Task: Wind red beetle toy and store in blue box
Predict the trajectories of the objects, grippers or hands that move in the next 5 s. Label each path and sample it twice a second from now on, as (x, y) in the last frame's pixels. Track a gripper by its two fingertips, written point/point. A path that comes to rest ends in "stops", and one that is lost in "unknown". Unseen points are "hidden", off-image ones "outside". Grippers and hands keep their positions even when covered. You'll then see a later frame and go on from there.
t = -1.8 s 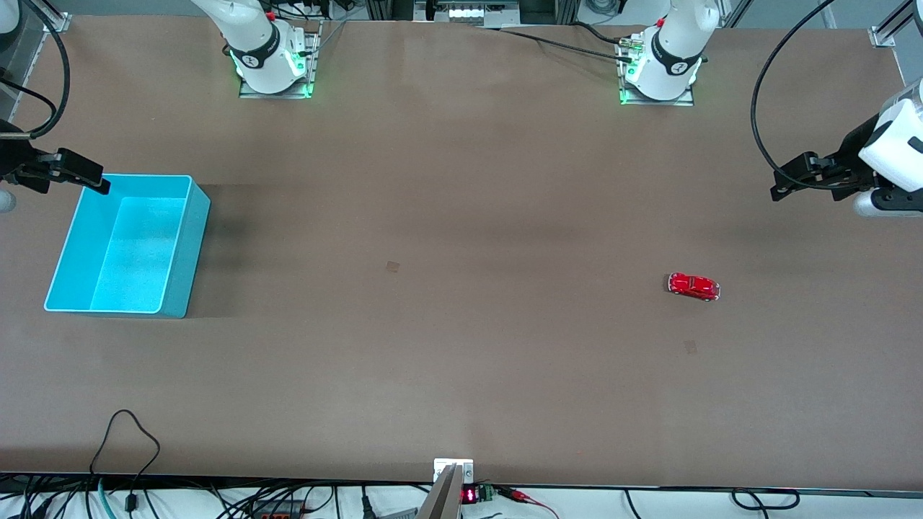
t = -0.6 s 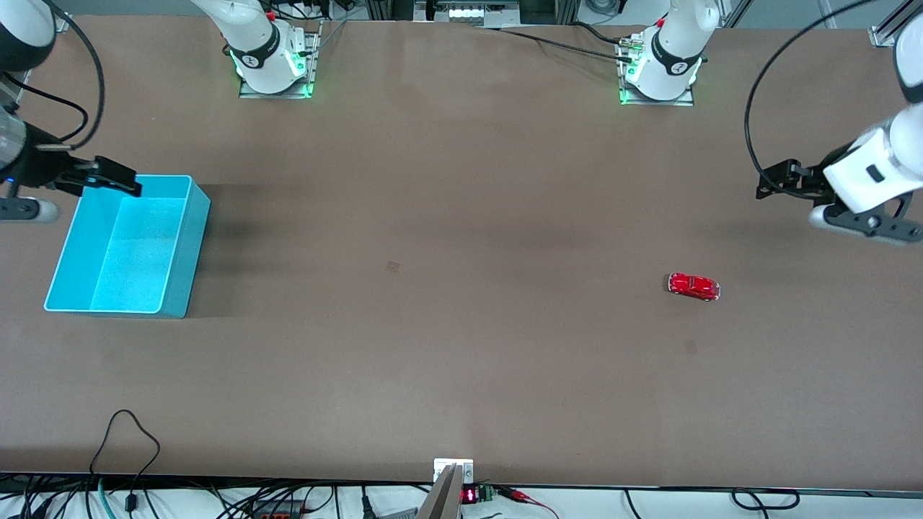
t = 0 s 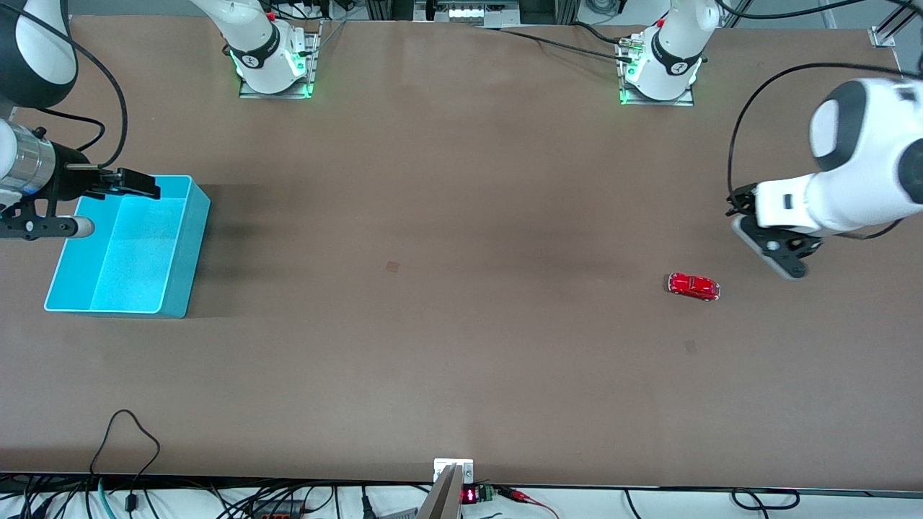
robot's left gripper: (732, 213)/(768, 245) (712, 222)/(730, 261) (715, 232)/(721, 272) (712, 246)/(712, 284) (710, 256)/(710, 293) (702, 257)/(702, 292) (701, 260)/(702, 295) (704, 261)/(705, 294) (701, 267)/(702, 294) (701, 276)/(702, 292) (701, 277)/(703, 292)

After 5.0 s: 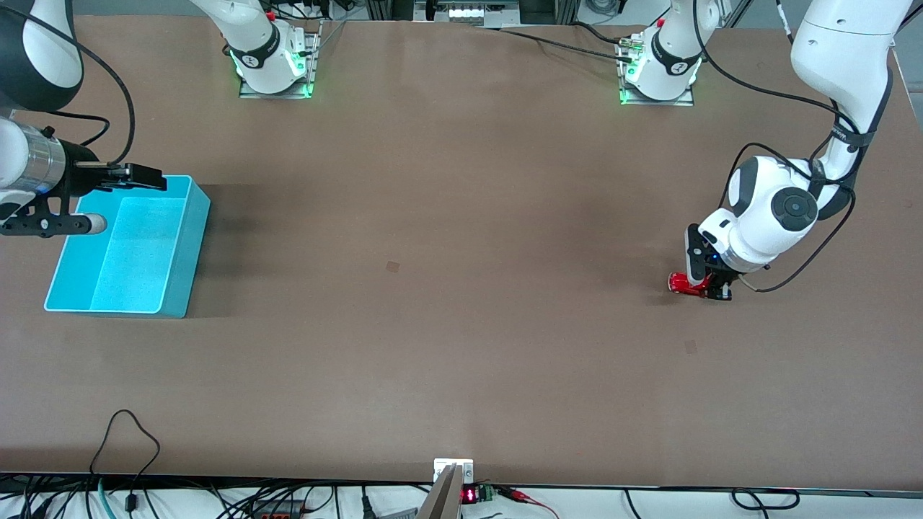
red beetle toy car: (692, 285) (692, 285) (696, 285) (711, 284) (735, 280) (710, 277) (629, 278) (547, 278) (433, 278) (297, 278) (237, 279)
robot's left gripper: (701, 277)/(703, 292) (701, 276)/(703, 292) (701, 276)/(703, 292) (717, 275)/(720, 291) (741, 271)/(744, 286) (758, 263)/(763, 282) (785, 235)/(792, 275) (771, 235)/(776, 276) (739, 238)/(750, 279) (736, 269)/(774, 301) (757, 290)/(811, 304)

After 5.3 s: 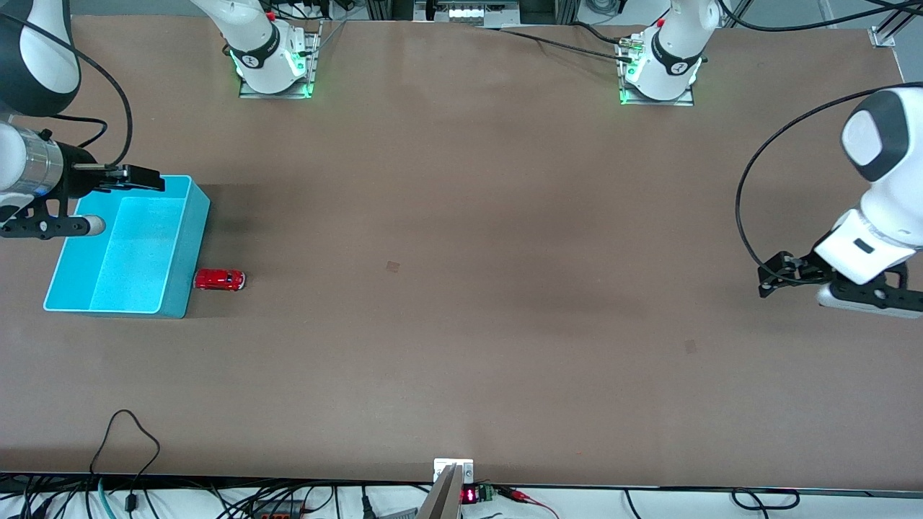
red beetle toy car: (221, 280) (221, 280) (221, 280) (221, 280) (221, 280) (221, 280) (222, 279) (227, 279) (228, 272) (191, 259) (139, 245)
robot's left gripper: (764, 292)/(817, 299) (793, 256)/(848, 251) (786, 235)/(838, 231) (785, 228)/(838, 224) (786, 223)/(839, 220) (784, 212)/(837, 209) stops
robot's right gripper: (112, 187)/(160, 185) (144, 210)/(187, 200) (172, 244)/(205, 218) (187, 271)/(211, 236) (202, 283)/(217, 248) (208, 289)/(221, 254) (213, 289)/(224, 259) (219, 284)/(225, 267) (232, 278)/(242, 261) (166, 264)/(184, 254) (130, 246)/(149, 243)

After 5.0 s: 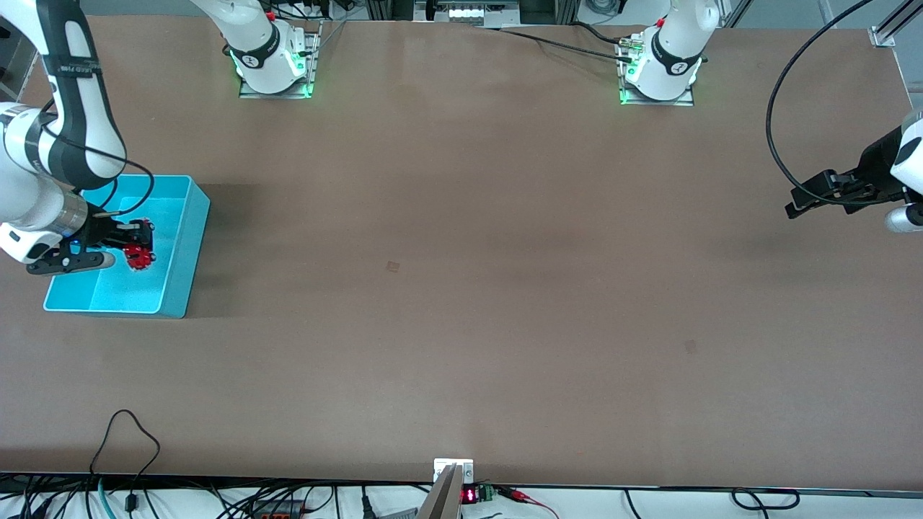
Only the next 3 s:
red beetle toy car: (138, 245) (143, 241) (154, 238) (157, 235) stops
robot's right gripper: (130, 246)/(150, 244) (134, 241)/(152, 241) (146, 238)/(163, 238) (149, 234)/(166, 234) (142, 232)/(175, 232) (99, 226)/(140, 223) (50, 207)/(103, 201)

